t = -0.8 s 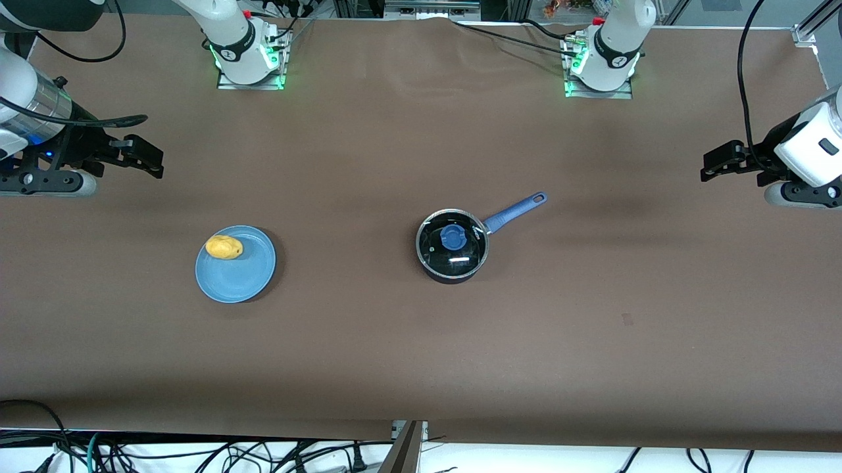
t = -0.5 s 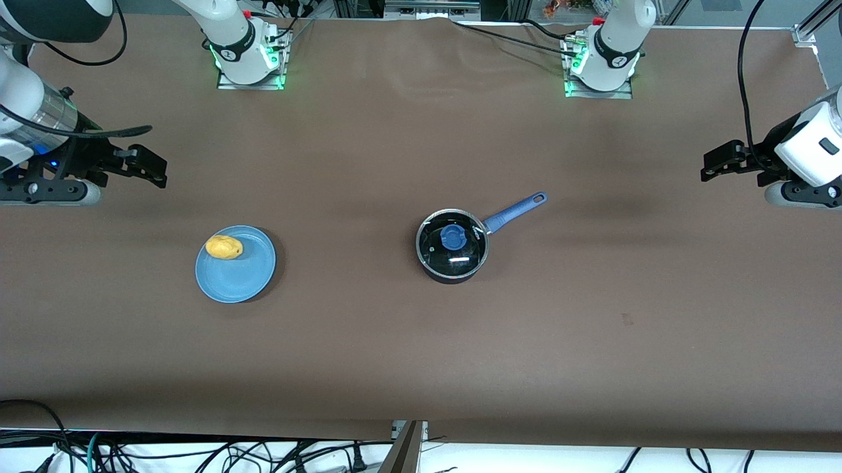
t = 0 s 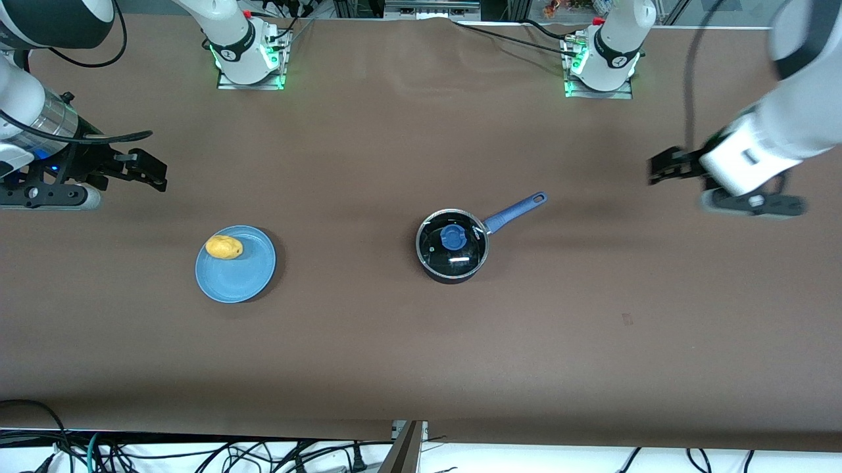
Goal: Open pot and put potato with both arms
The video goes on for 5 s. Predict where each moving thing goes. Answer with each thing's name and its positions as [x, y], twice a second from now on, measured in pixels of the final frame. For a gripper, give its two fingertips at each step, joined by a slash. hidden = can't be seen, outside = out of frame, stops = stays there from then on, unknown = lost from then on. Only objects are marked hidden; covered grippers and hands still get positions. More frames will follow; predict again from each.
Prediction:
yellow potato: [224, 247] [224, 247] [224, 247] [224, 247] [224, 247] [224, 247] [224, 247] [224, 247] [240, 245] [354, 225] [441, 232]
glass lid with blue knob: [453, 243] [453, 243] [453, 243] [453, 243] [453, 243] [453, 244] [453, 247] [470, 254] [536, 272] [616, 271] [642, 267]
robot's left gripper: [649, 181]/[699, 186] [515, 210]/[558, 212] [462, 232]/[501, 230] [437, 238]/[475, 234] [435, 239]/[472, 235] [435, 239]/[469, 234] [439, 240]/[463, 236] [446, 247]/[470, 244] [526, 264]/[553, 267] [611, 263]/[637, 267] [643, 262]/[666, 269]
robot's right gripper: [108, 185]/[161, 186] [106, 185]/[159, 187] [106, 185]/[159, 187] [150, 213]/[197, 213] [181, 241]/[220, 226] [210, 261]/[238, 237] [202, 266]/[228, 242] [204, 263]/[226, 244] [215, 250]/[241, 234] [337, 221]/[366, 221] [443, 212]/[469, 220]

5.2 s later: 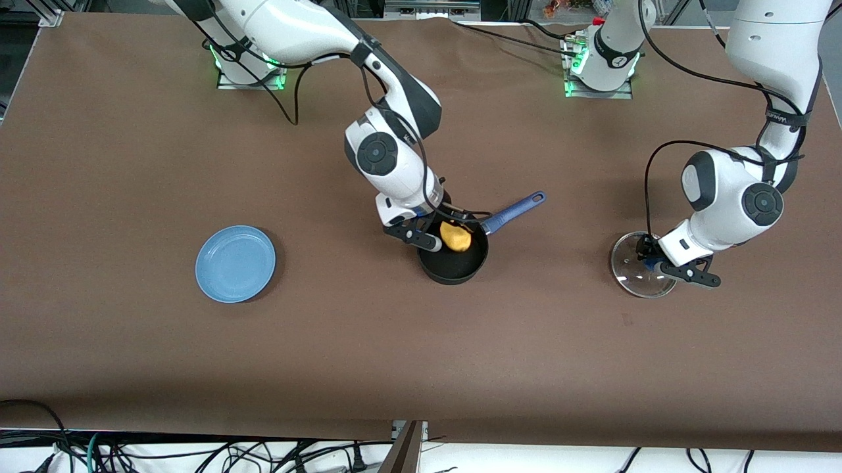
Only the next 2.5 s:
yellow potato: [455, 236] [443, 255] [443, 250] [443, 244] stops
robot's left gripper: [640, 258]/[662, 264] [639, 256]/[670, 264] [654, 238]/[693, 248] [685, 195]/[732, 204] [696, 178]/[745, 183] [696, 179]/[745, 183]
robot's right gripper: [438, 219]/[468, 229] [353, 228]/[394, 234] [201, 194]/[248, 198] [114, 150]/[164, 151] [114, 153]/[164, 152] [100, 146]/[153, 146]

